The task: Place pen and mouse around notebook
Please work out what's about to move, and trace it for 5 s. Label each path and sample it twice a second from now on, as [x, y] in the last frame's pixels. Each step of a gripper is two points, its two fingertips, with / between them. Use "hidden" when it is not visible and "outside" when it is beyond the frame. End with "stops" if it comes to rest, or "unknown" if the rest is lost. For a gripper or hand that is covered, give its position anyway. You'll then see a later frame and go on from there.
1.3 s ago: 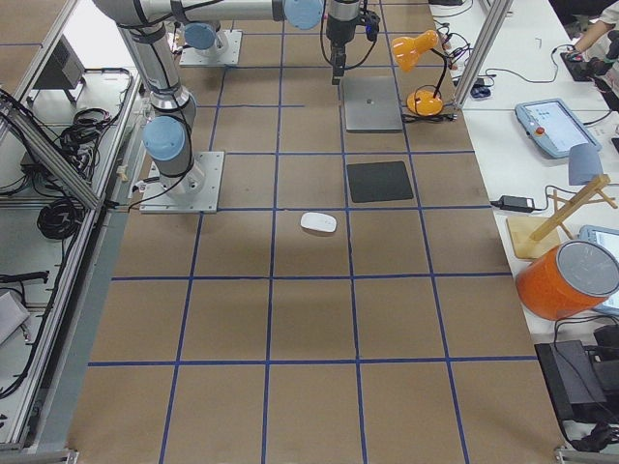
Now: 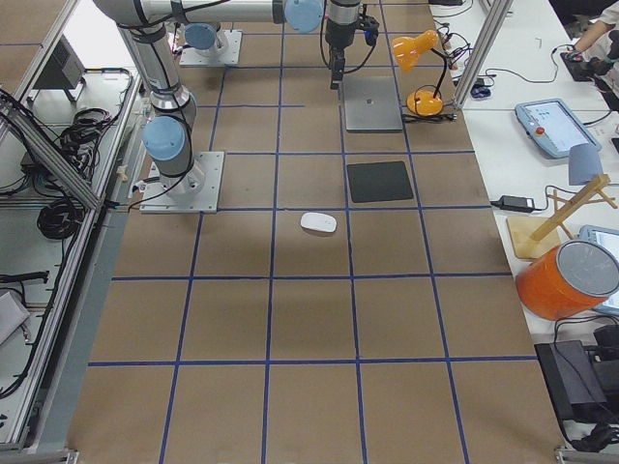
white computer mouse: [318, 222] [318, 222] [318, 222] [318, 222] [318, 222] [318, 222] [318, 222] [318, 222] [328, 216] [347, 204] [366, 192]
robot's left gripper: outside outside outside outside outside outside/[320, 8] [324, 9]/[325, 18] [325, 11]/[325, 20] [324, 13]/[324, 21] [324, 16]/[324, 21] [323, 18]/[323, 20]
robot's right gripper: [332, 71]/[334, 89] [333, 72]/[335, 91] [344, 94]/[346, 115] [341, 158]/[341, 181] [326, 201]/[326, 224] [321, 211]/[320, 234] [319, 213]/[318, 236] [321, 212]/[319, 234] [319, 216]/[318, 235] [324, 216]/[323, 231] [359, 192]/[361, 207]

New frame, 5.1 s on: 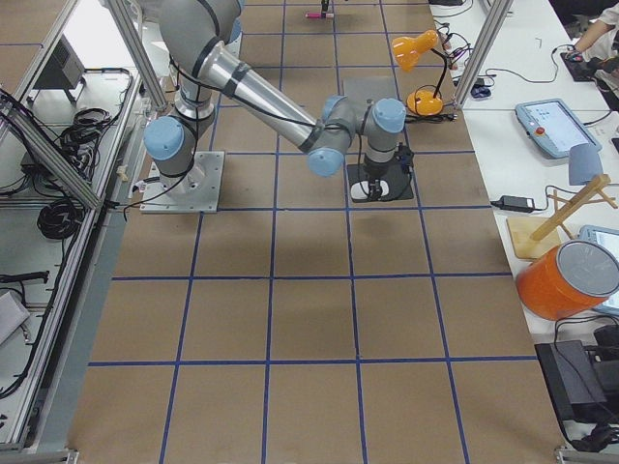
white computer mouse: [369, 189] [374, 186] [378, 182] stops
pink pen: [319, 15] [324, 11] [329, 7] [334, 17] hidden hidden [325, 84] [323, 92] [322, 99] stops
robot's left gripper: [323, 18]/[323, 20] [324, 15]/[324, 17] [331, 5]/[332, 6] [339, 17]/[342, 18] [339, 39]/[342, 40] [331, 64]/[335, 65] [325, 84]/[329, 84] [323, 95]/[327, 95] [322, 98]/[325, 98] [321, 99]/[325, 100] [318, 96]/[331, 98]
robot's right gripper: [368, 186]/[370, 201] [380, 173]/[383, 187] [379, 175]/[382, 189] [380, 172]/[384, 191] [389, 152]/[394, 173] [371, 100]/[376, 121] [332, 67]/[337, 88] [335, 69]/[340, 88] stops

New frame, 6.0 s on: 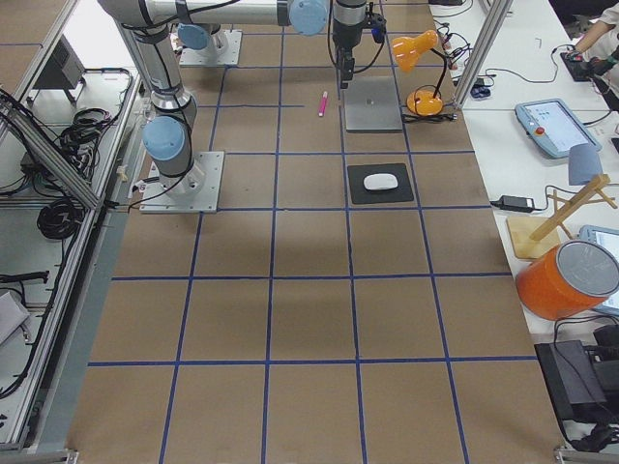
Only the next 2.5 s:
robot's left gripper: [346, 30]/[358, 39] outside/[346, 8] outside outside outside outside

